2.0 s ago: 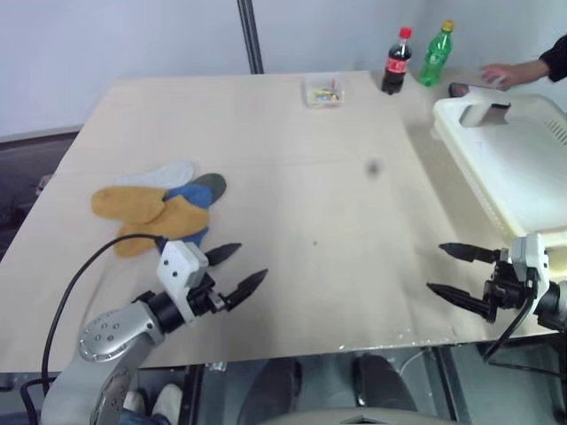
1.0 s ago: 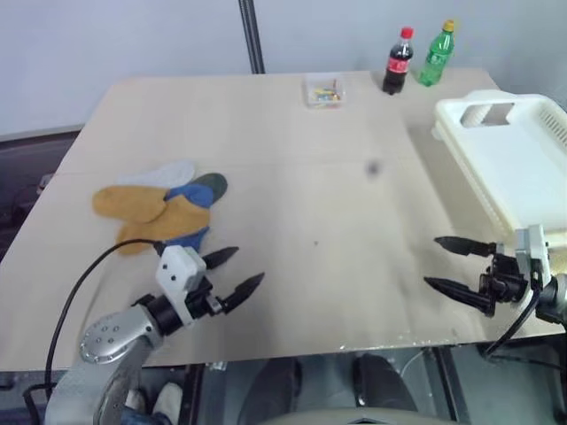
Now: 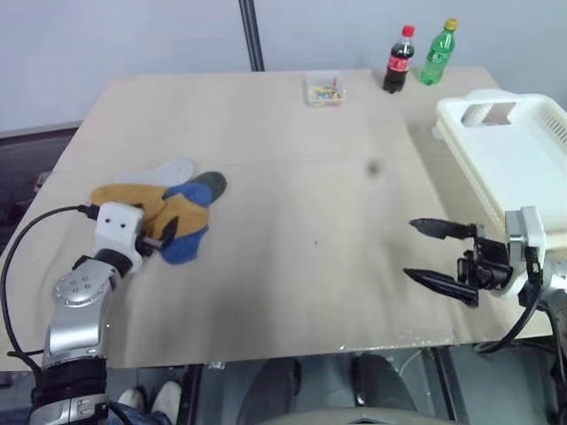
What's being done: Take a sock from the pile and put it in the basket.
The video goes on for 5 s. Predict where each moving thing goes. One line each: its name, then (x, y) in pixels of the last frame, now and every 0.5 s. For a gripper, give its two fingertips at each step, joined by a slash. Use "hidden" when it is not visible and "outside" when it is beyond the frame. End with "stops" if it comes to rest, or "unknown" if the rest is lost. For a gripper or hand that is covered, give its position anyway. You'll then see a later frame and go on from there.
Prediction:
mustard yellow sock: (128, 201) (126, 202) (197, 207) (285, 219) (322, 225) (322, 228) (319, 237) (320, 242) stops
left gripper: (140, 205)/(177, 217) (141, 210)/(155, 214) (212, 216)/(228, 223) (303, 230)/(325, 245) (318, 199)/(345, 218) (286, 194)/(308, 214) (275, 231)/(288, 256) (269, 231)/(285, 257) (207, 224)/(237, 241) (172, 219)/(209, 228) (174, 218)/(211, 229)
right gripper: (409, 222)/(403, 270) (411, 232)/(405, 279) (411, 233)/(404, 279) (411, 231)/(401, 276) (410, 231)/(398, 275) (405, 229)/(394, 274) (401, 227)/(390, 272) (398, 228)/(388, 274) (405, 226)/(395, 270) (402, 222)/(393, 268) (397, 217)/(387, 266)

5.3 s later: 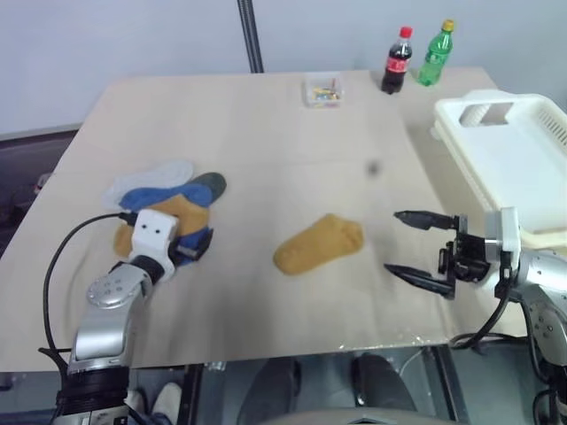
mustard yellow sock: (162, 225) (194, 219) (232, 211) (250, 210) (221, 211) (193, 212) (208, 194) (258, 189) (305, 197) (314, 198) (315, 198)
blue sock: (183, 232) (206, 227) (232, 221) (243, 219) (220, 218) (197, 217) (207, 216) (214, 215) stops
blue sock: (165, 200) (171, 201) (178, 202) (177, 202) (154, 202) (130, 202) stops
dark gray sock: (183, 202) (188, 203) (193, 205) (191, 205) (169, 204) (146, 204) stops
white sock: (148, 182) (147, 183) (145, 184) (140, 185) (126, 183) (112, 181) stops
left gripper: (175, 217)/(213, 229) (211, 211)/(237, 220) (252, 205)/(266, 211) (267, 204)/(280, 209) (236, 201)/(258, 210) (204, 198)/(236, 211) (228, 175)/(243, 182) (283, 175)/(288, 178) (321, 187)/(338, 193) (312, 174)/(338, 187) (283, 188)/(307, 193)
right gripper: (393, 214)/(384, 265) (391, 216)/(381, 266) (389, 220)/(378, 269) (388, 223)/(378, 271) (390, 225)/(379, 272) (391, 228)/(380, 274) (389, 228)/(377, 274) (385, 228)/(374, 274) (383, 227)/(371, 273) (382, 217)/(367, 257) (366, 203)/(345, 221)

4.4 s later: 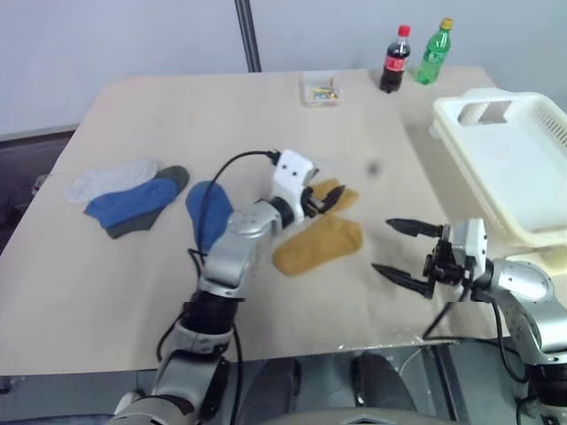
mustard yellow sock: (319, 243) (319, 243) (317, 244) (315, 245) (313, 253) (310, 268) (311, 268) (311, 265) (311, 259) (315, 256) (316, 255)
mustard yellow sock: (314, 198) (315, 198) (315, 198) (314, 199) (311, 208) (307, 233) (314, 263) (313, 260) (311, 257) (315, 254) (316, 253)
left gripper: (317, 171)/(345, 186) (289, 185)/(313, 192) (270, 195)/(292, 197) (271, 202)/(285, 204) (273, 218)/(275, 220) (264, 242)/(266, 245) (269, 274)/(271, 277) (271, 270)/(282, 275) (269, 255)/(298, 264) (268, 253)/(294, 262) (273, 254)/(288, 257)
right gripper: (385, 220)/(371, 264) (369, 206)/(350, 228) (356, 199)/(341, 206) (349, 200)/(346, 203) (346, 202)/(343, 205) (348, 221)/(345, 224) (356, 253)/(353, 256) (348, 245)/(342, 254) (332, 240)/(323, 259) stops

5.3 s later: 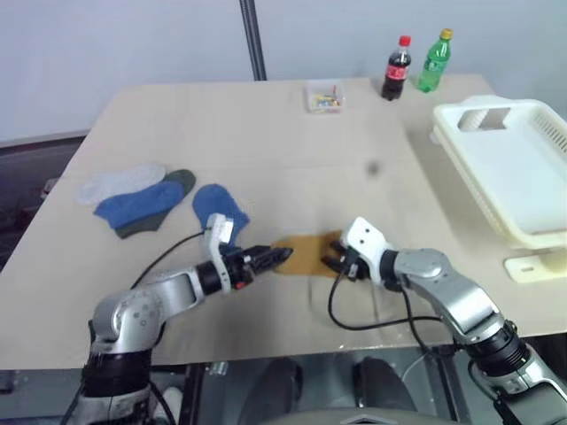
mustard yellow sock: (317, 254) (329, 254) (333, 251) (334, 250) (337, 251) (335, 250) (333, 246) (344, 236) (407, 197) (512, 172) (538, 167)
mustard yellow sock: (317, 252) (328, 252) (331, 249) (331, 248) (337, 249) (336, 248) (333, 244) (344, 234) (407, 195) (512, 171) (538, 165)
blue sock: (138, 205) (134, 205) (133, 205) (135, 204) (135, 204) (131, 205) (132, 204) (134, 203) (133, 201) (130, 202) (126, 203)
dark gray sock: (154, 206) (150, 207) (149, 206) (151, 205) (151, 205) (147, 206) (148, 206) (150, 205) (149, 203) (146, 204) (142, 205)
white sock: (121, 183) (117, 184) (116, 183) (118, 182) (118, 182) (114, 183) (115, 183) (117, 182) (116, 180) (113, 180) (108, 181)
left gripper: (288, 249)/(292, 251) (311, 239)/(313, 242) (317, 238)/(319, 242) (321, 234)/(322, 237) (337, 234)/(338, 237) (325, 242)/(329, 246) (290, 220)/(311, 250) (285, 223)/(304, 259) (296, 207)/(316, 245) (316, 178)/(337, 216) (304, 182)/(327, 218)
right gripper: (330, 243)/(321, 259) (330, 243)/(322, 259) (333, 236)/(328, 252) (336, 228)/(330, 243) (343, 214)/(333, 229) (351, 234)/(328, 261) (344, 235)/(324, 256) (346, 237)/(342, 239) (406, 199)/(402, 201) (502, 177)/(497, 180) (519, 130)/(489, 156)

